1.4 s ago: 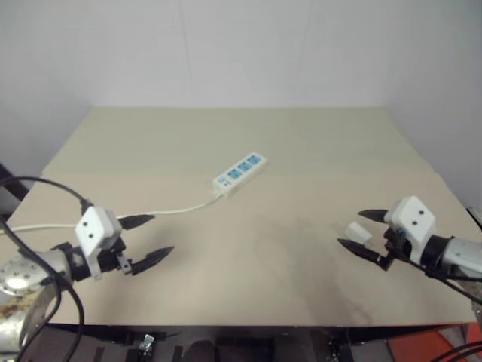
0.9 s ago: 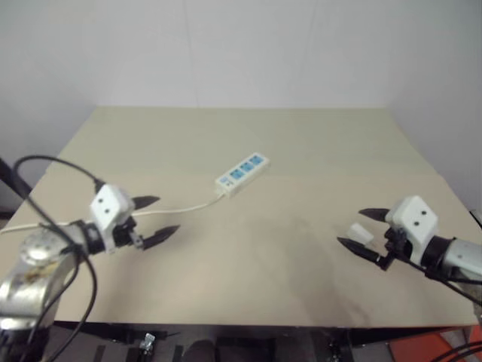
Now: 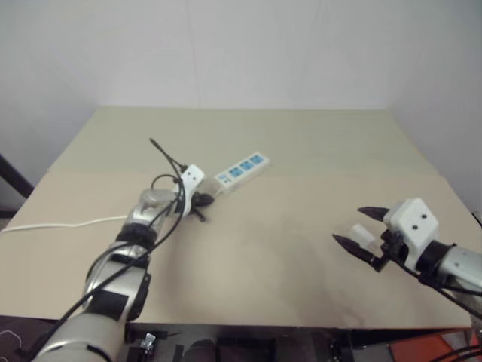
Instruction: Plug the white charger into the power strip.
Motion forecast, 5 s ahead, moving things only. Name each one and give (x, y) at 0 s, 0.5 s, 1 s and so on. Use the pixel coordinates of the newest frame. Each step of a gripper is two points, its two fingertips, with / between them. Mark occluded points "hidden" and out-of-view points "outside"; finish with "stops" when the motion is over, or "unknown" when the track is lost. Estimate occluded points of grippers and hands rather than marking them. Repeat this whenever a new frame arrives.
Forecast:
white power strip with blue sockets: (242, 173) (240, 220) (240, 232) (242, 234) (244, 235) (252, 238) (258, 242) (264, 245) (263, 245) stops
white charger: (363, 236) (364, 237) (363, 237) (363, 237) (363, 236) (365, 238) (367, 239) (369, 240) (355, 232) (302, 209) (266, 217)
left gripper: (211, 196)/(215, 200) (197, 231)/(203, 246) (209, 223)/(220, 249) (219, 224)/(231, 254) (223, 228)/(234, 255) (229, 228)/(238, 255) (236, 229)/(242, 257) (243, 230)/(246, 260) (242, 230)/(245, 260) (240, 230)/(244, 259) (238, 230)/(242, 260)
right gripper: (357, 209)/(332, 235) (353, 205)/(329, 231) (349, 205)/(325, 231) (348, 204)/(323, 231) (345, 198)/(321, 225) (348, 192)/(325, 217) (352, 212)/(336, 230) (357, 232)/(346, 244) (344, 225)/(337, 233) (298, 197)/(289, 208) (262, 205)/(254, 218)

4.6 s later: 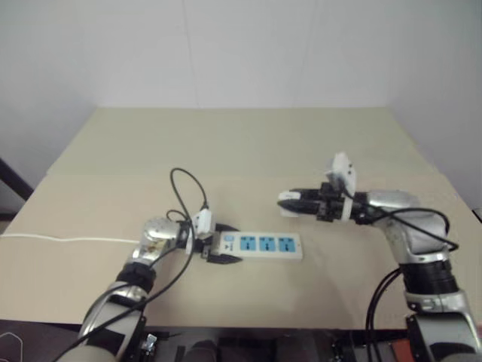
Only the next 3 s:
white charger: (289, 204) (262, 218) (243, 225) (244, 231) (249, 236) stops
right gripper: (288, 191)/(277, 203) (258, 207)/(250, 220) (239, 214)/(232, 227) (239, 221)/(233, 234) (244, 225)/(239, 239) (245, 228)/(240, 241) (245, 228)/(241, 258)

